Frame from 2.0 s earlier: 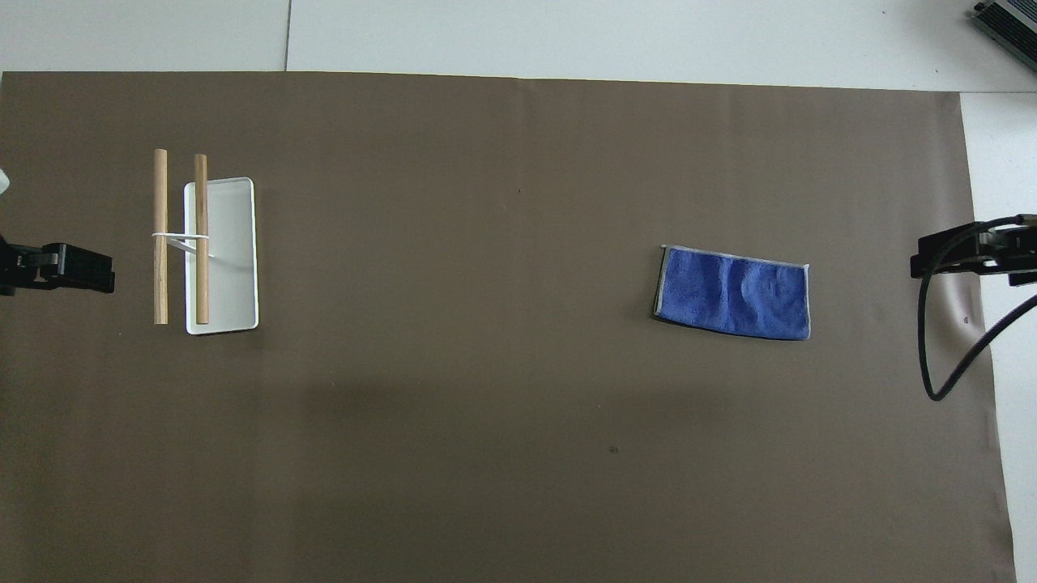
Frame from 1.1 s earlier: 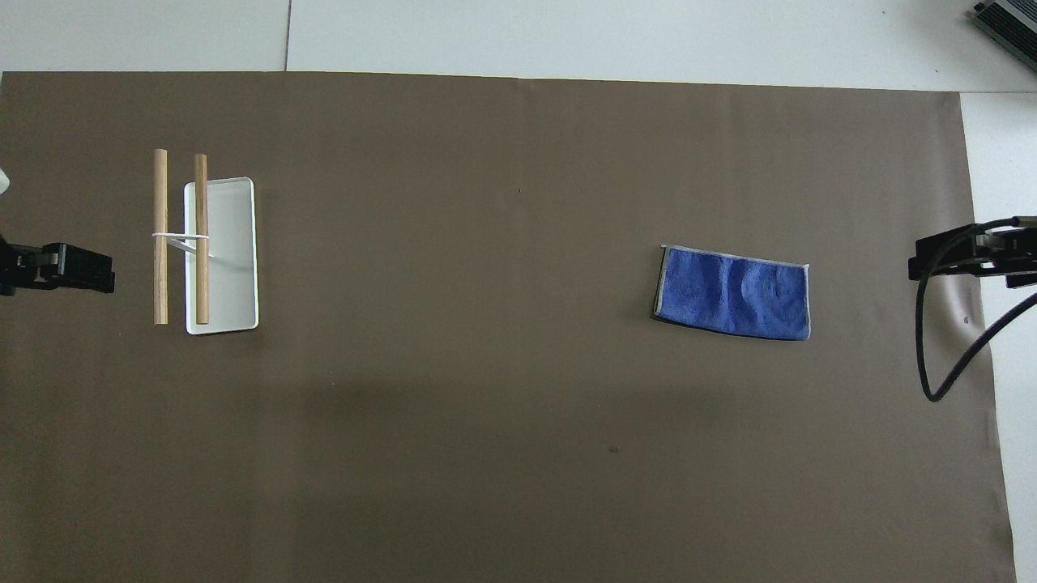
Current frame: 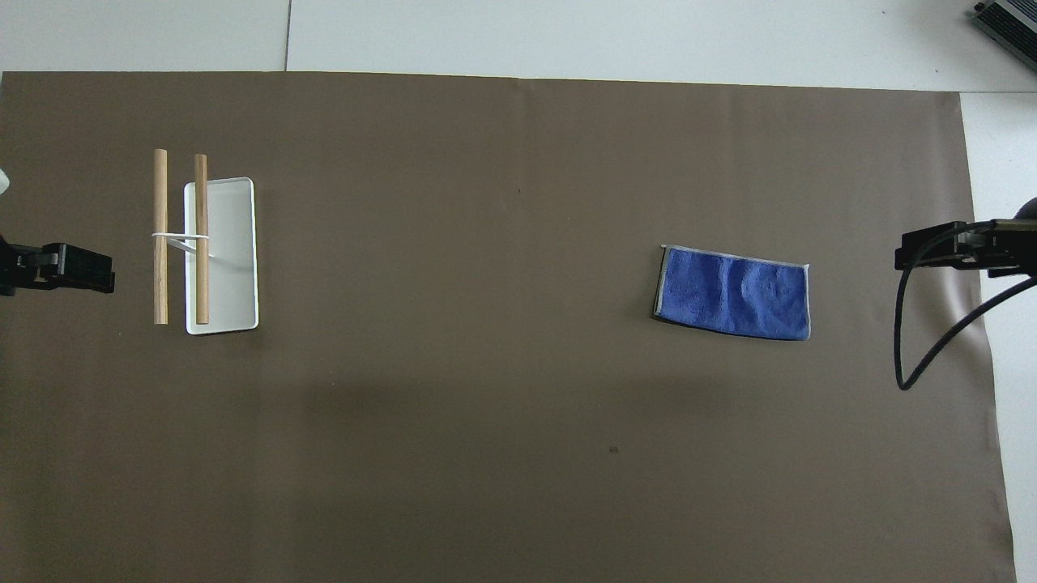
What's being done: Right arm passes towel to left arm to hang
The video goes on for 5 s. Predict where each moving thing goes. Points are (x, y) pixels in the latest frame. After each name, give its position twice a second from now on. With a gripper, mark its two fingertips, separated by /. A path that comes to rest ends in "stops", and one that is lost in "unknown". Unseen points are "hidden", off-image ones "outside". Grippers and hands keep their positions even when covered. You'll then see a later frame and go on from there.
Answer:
blue towel: (732, 293) (732, 293) (732, 293) (732, 293) (732, 293) (732, 292) (727, 287) (706, 269) (670, 238) (610, 210) (505, 190)
robot's right gripper: (988, 267)/(901, 260) (908, 266)/(834, 262) (808, 270)/(748, 274) (783, 286)/(729, 290) (778, 297)/(725, 300) (767, 300)/(729, 302) (747, 297)/(745, 297) (746, 274)/(744, 274) (716, 225)/(715, 224) (632, 198)/(632, 196) (532, 166)/(532, 162)

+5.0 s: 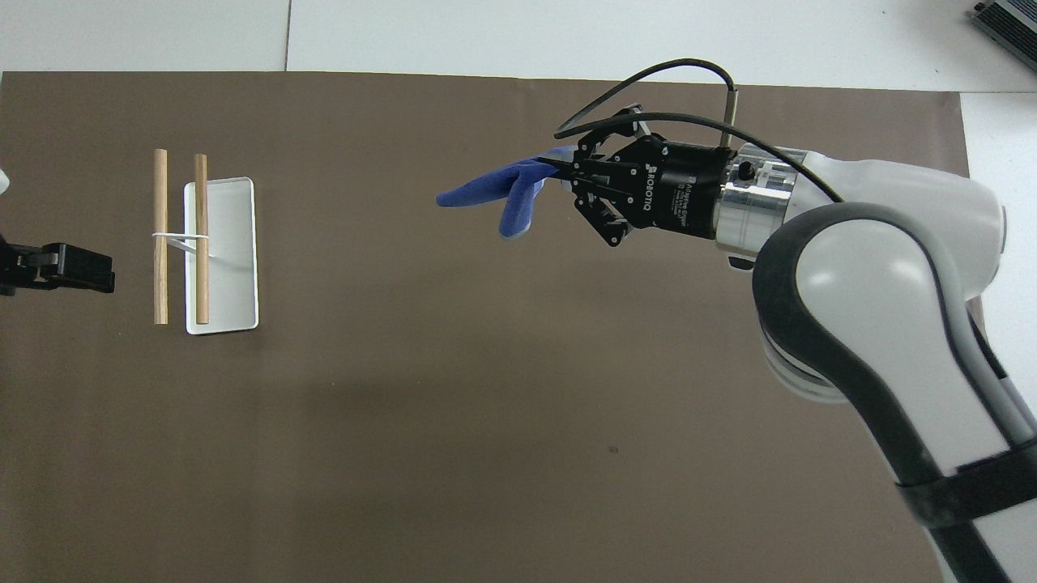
blue towel: (509, 189) (412, 201) (408, 204) (407, 206) (396, 212) (373, 224) stops
robot's left gripper: (106, 282)/(13, 285) (114, 282)/(22, 284) (139, 287)/(51, 296) (196, 230)/(150, 291) (251, 194)/(244, 275) (318, 190)/(322, 271) (344, 181)/(350, 260) (326, 176)/(324, 249) (323, 181)/(323, 240) (328, 205)/(328, 218) (328, 211)/(328, 213)
robot's right gripper: (537, 166)/(537, 162) (450, 181)/(451, 177) (443, 185)/(444, 181) (443, 185)/(444, 182) (437, 189)/(437, 186) (409, 204)/(410, 201) (397, 205)/(398, 202) stops

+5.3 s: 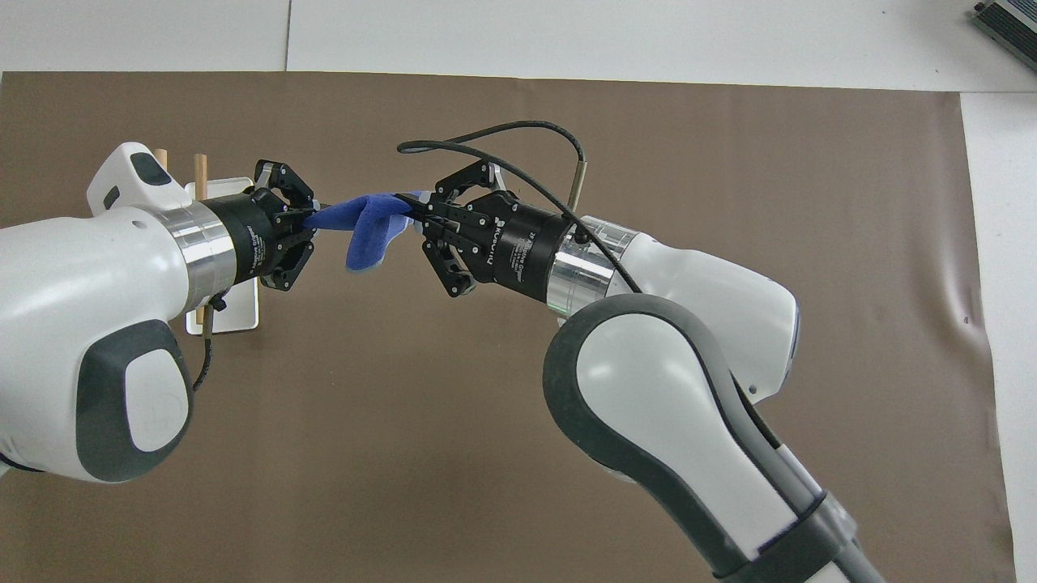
blue towel: (368, 223) (369, 225) (333, 250) (303, 248) (265, 254) (237, 240) (240, 236) (206, 233) (188, 232) (168, 229) (164, 230)
robot's left gripper: (328, 211)/(328, 213) (327, 211)/(327, 212) (310, 205)/(310, 207) (284, 205)/(283, 206) (253, 209)/(252, 210) (221, 191)/(220, 191) (230, 192)/(229, 192) (167, 189)/(165, 190) (137, 190)/(136, 191) (103, 187)/(102, 188) (81, 195)/(80, 197)
robot's right gripper: (397, 203)/(398, 200) (405, 214)/(413, 172) (472, 235)/(462, 167) (581, 207)/(550, 164) (650, 204)/(596, 193) (730, 194)/(666, 196) (886, 199)/(809, 197) (1019, 252)/(928, 244) outside/(955, 275) stops

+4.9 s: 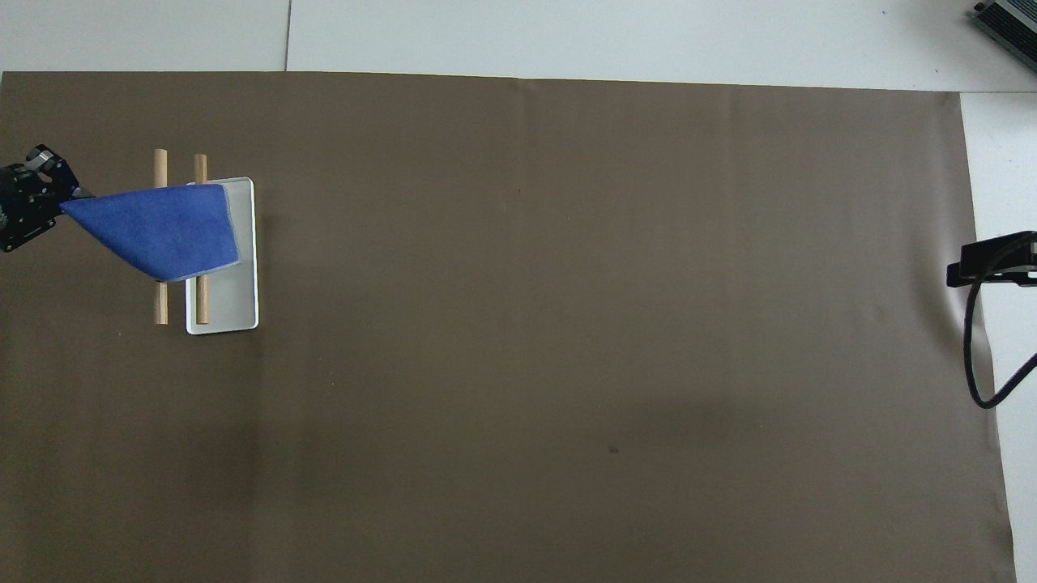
blue towel: (165, 230) (160, 230) (164, 232) (164, 232) (193, 241) stops
robot's left gripper: (86, 196)/(85, 197) (76, 201)/(76, 202) (77, 204)/(77, 206) (71, 211)/(70, 213) (72, 189)/(54, 232) (91, 188)/(62, 245) (143, 236)/(78, 268) (129, 261)/(50, 274) (145, 277)/(54, 284) (193, 274)/(108, 280) (184, 269)/(101, 278)
robot's right gripper: outside/(955, 277) outside/(952, 277) outside/(950, 277) outside/(947, 277) outside/(947, 277) outside/(947, 277) outside/(951, 276) outside/(958, 277) outside/(955, 277) (1017, 287)/(927, 277) (1015, 288)/(925, 278)

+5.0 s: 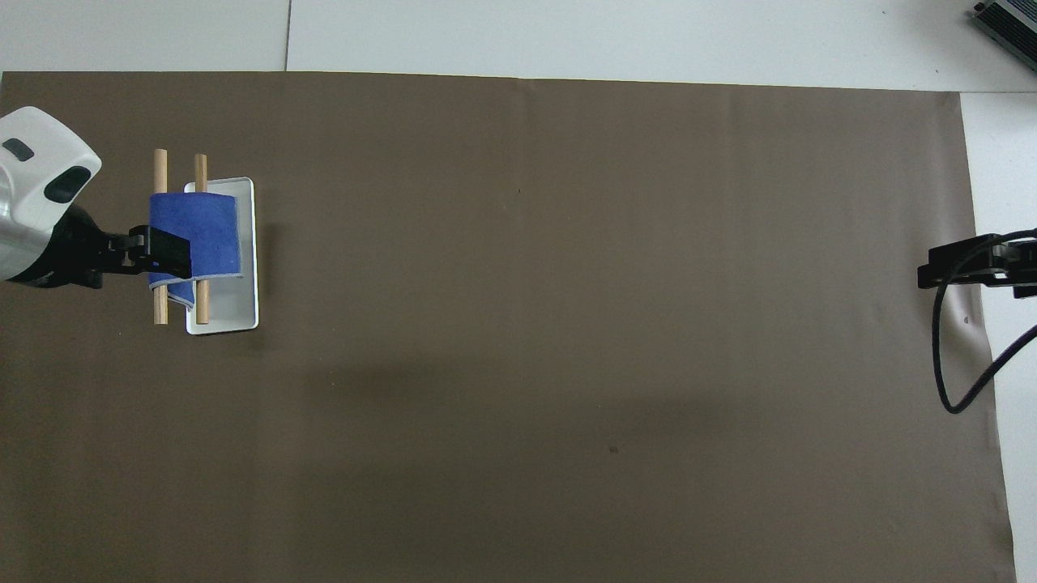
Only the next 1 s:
robot's left gripper: (184, 269)/(101, 278) (182, 266)/(98, 275) (169, 258)/(82, 267)

